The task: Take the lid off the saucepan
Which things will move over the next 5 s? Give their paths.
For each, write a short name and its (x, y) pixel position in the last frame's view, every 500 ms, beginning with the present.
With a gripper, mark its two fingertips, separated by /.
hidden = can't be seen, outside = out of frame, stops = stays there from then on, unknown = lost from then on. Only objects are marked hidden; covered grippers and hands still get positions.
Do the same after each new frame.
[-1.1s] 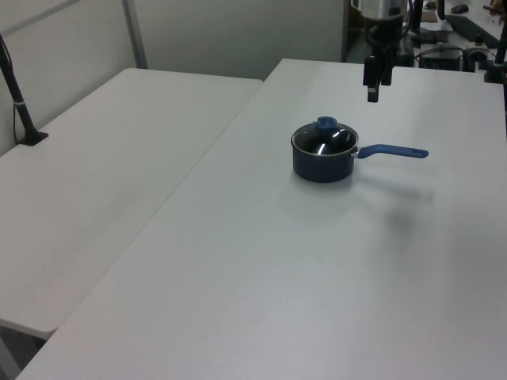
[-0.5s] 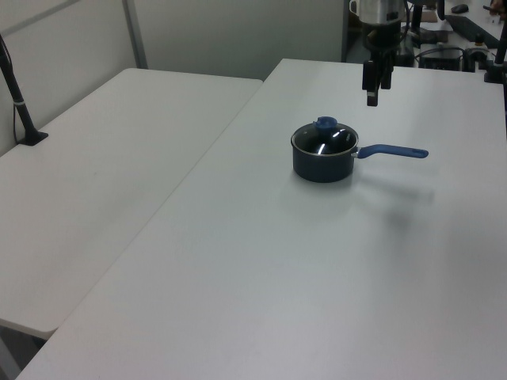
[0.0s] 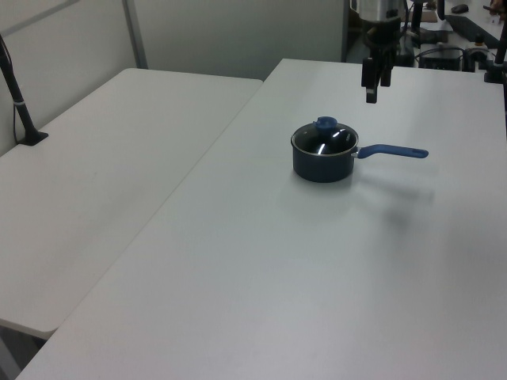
glass lid with blue knob: (325, 138) (325, 138) (325, 138) (325, 138) (325, 138) (325, 138) (324, 138) (325, 137) (333, 130) (357, 104) (379, 103)
gripper: (385, 88)/(372, 103) (365, 88)/(350, 103) (346, 96)/(327, 109) (337, 105)/(318, 119) (335, 117)/(316, 130) (331, 123)/(317, 135) (329, 123)/(316, 133) (329, 123)/(317, 133) (336, 115)/(324, 125) (359, 90)/(349, 100) (384, 87)/(376, 97)

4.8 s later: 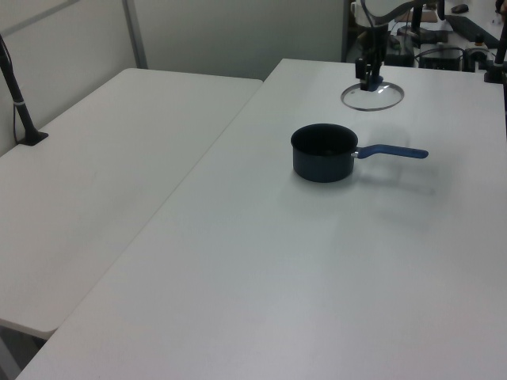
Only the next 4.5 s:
glass lid with blue knob: (372, 95) (387, 113) (390, 123) (391, 128) (392, 128) stops
gripper: (376, 81)/(366, 91) (389, 100)/(381, 111) (392, 114)/(385, 125) (392, 115)/(386, 126) (394, 115)/(388, 125) (396, 114)/(390, 125) (397, 115)/(392, 127) (401, 109)/(392, 124) (390, 84)/(377, 97) (382, 88)/(370, 104)

